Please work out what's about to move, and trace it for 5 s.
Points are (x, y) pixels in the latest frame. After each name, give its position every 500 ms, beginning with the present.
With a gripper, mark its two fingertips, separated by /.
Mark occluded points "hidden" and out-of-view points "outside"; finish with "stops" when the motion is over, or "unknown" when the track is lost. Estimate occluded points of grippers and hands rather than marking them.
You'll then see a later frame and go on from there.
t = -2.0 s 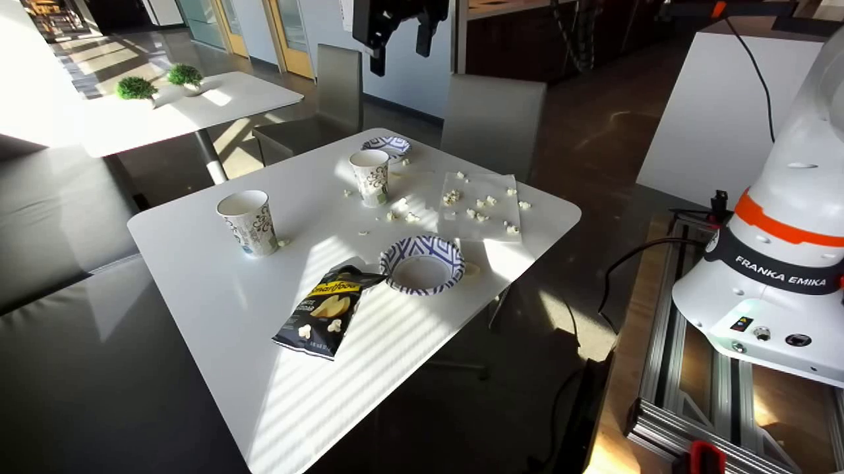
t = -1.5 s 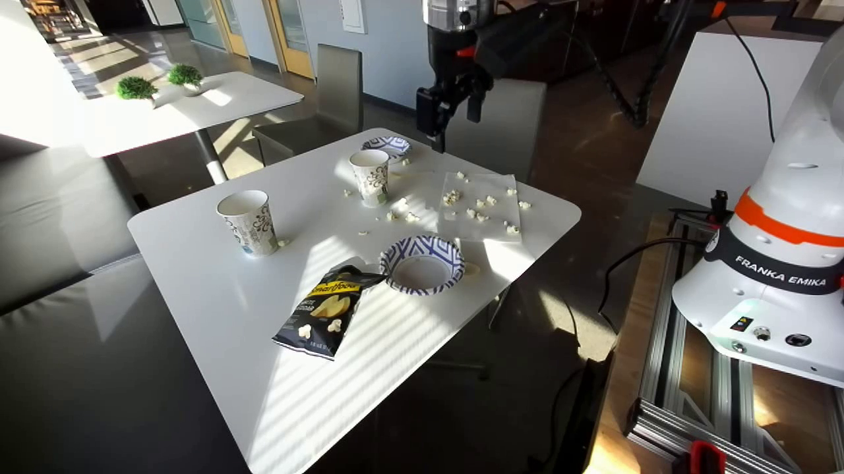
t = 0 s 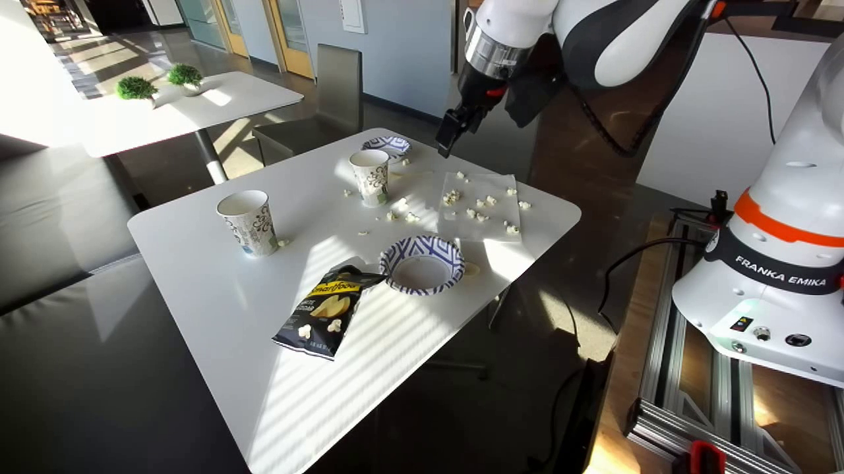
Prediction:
gripper: (468, 132)/(443, 155) (470, 195)/(456, 219) (486, 208)/(477, 235) (498, 205)/(493, 238) (483, 188)/(481, 224) (477, 198)/(474, 233) (476, 207)/(473, 242) (477, 210)/(474, 245) (479, 208)/(474, 242) (478, 211)/(472, 244) (472, 218)/(467, 250)

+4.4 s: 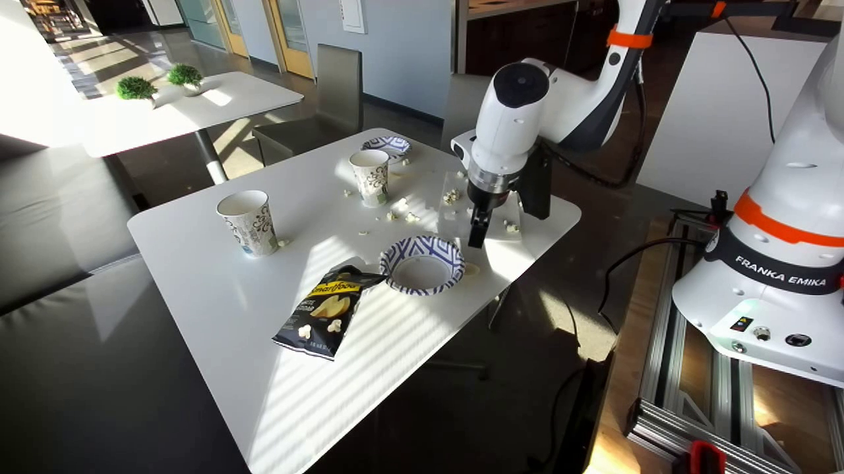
gripper: (478, 210)/(473, 243) (474, 216)/(468, 248) (470, 227)/(465, 258) (471, 230)/(466, 260) (469, 236)/(466, 260) (468, 246)/(466, 262) (468, 247)/(467, 262) (468, 250)/(466, 263) stops

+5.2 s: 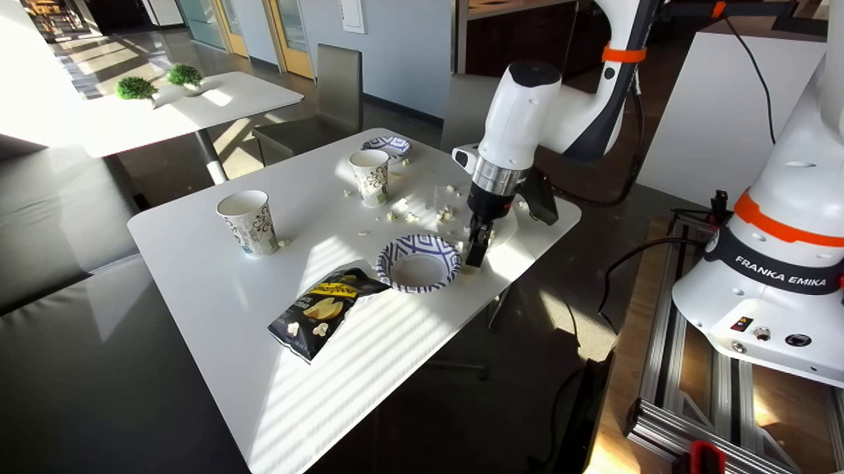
white paper napkin: (476, 217) (477, 219) (479, 216) (480, 213) (481, 210) (484, 209) (492, 209) (493, 196) (486, 188) (478, 182) (469, 185)
gripper: (469, 257)/(469, 258) (476, 257)/(476, 257) (481, 252)/(481, 252) (481, 240)/(481, 240) (480, 225)/(480, 225) (487, 225)/(487, 225) (504, 228)/(504, 228) (507, 199)/(507, 199) (490, 183)/(490, 184) (484, 187)/(484, 187) (468, 197)/(468, 197)

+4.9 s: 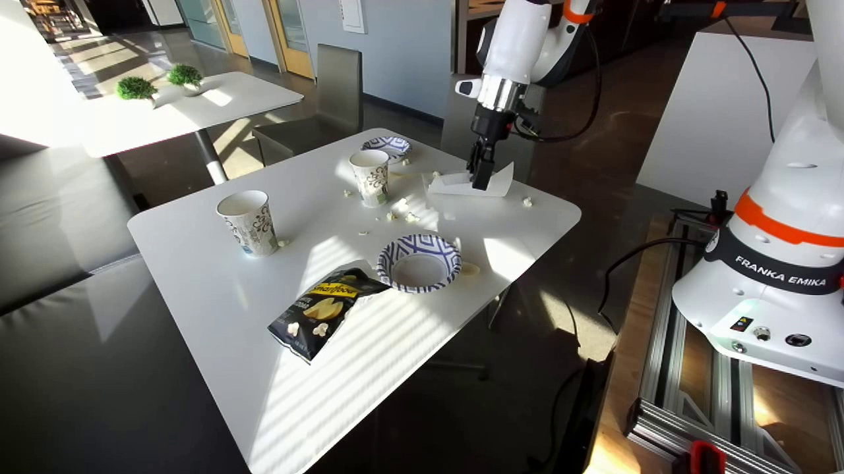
white paper napkin: (471, 183) (456, 197) (454, 212) stops
gripper: (471, 195)/(471, 195) (456, 210)/(456, 210) (452, 218)/(453, 220) (457, 218)/(458, 220) (459, 228)/(461, 237) (462, 221)/(464, 232) (466, 223)/(467, 239) (480, 200)/(481, 233) (473, 193)/(472, 232) (470, 192)/(469, 231) (463, 203)/(463, 242)

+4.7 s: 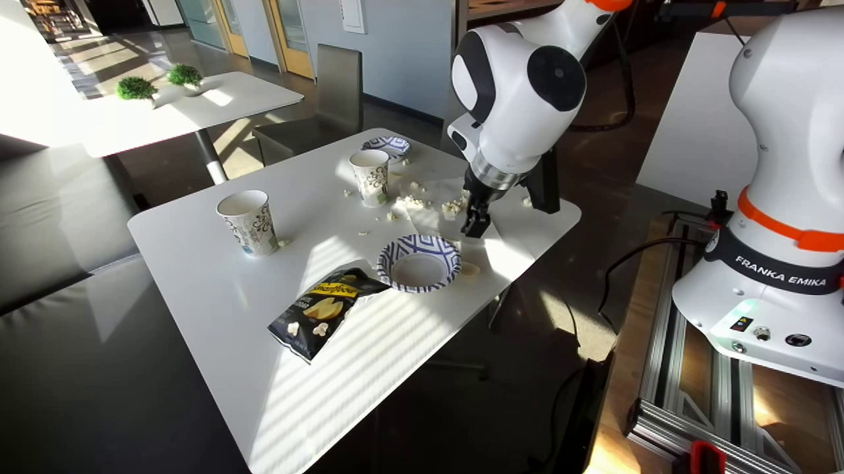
white paper napkin: (454, 215) (454, 215) (454, 214) (454, 213) (454, 213) (452, 208) (450, 212) (456, 221) (462, 229) (477, 233) (487, 228)
popcorn pieces: (435, 201) (435, 201) (435, 201) (434, 201) (434, 201) (430, 202) (425, 205) (429, 213) (434, 221) (442, 225) (440, 225)
gripper: (467, 193)/(466, 233) (462, 206)/(462, 246) (460, 206)/(460, 246) (454, 203)/(454, 242) (454, 207)/(454, 241) (450, 221)/(450, 233) (448, 231)/(448, 234) (448, 246)/(448, 246) (465, 249)/(465, 249) (473, 248)/(473, 248) (485, 235)/(485, 235)

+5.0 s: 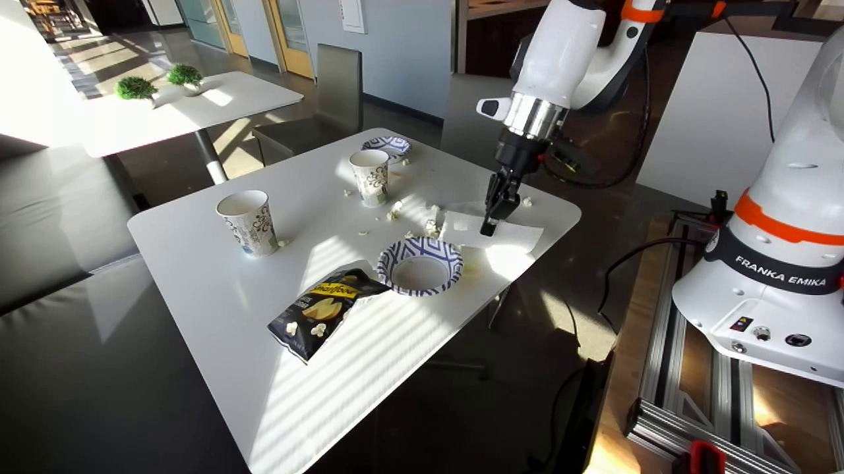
white paper napkin: (487, 228) (498, 220) (492, 216) (489, 215) (486, 213) (487, 201) (489, 201) (489, 212) stops
gripper: (485, 235)/(485, 235) (499, 218)/(499, 218) (490, 211)/(490, 211) (483, 211)/(484, 211) (483, 209)/(483, 209) (487, 189)/(487, 189) (490, 190)/(490, 190) (485, 206)/(486, 206) (488, 214)/(488, 215) stops

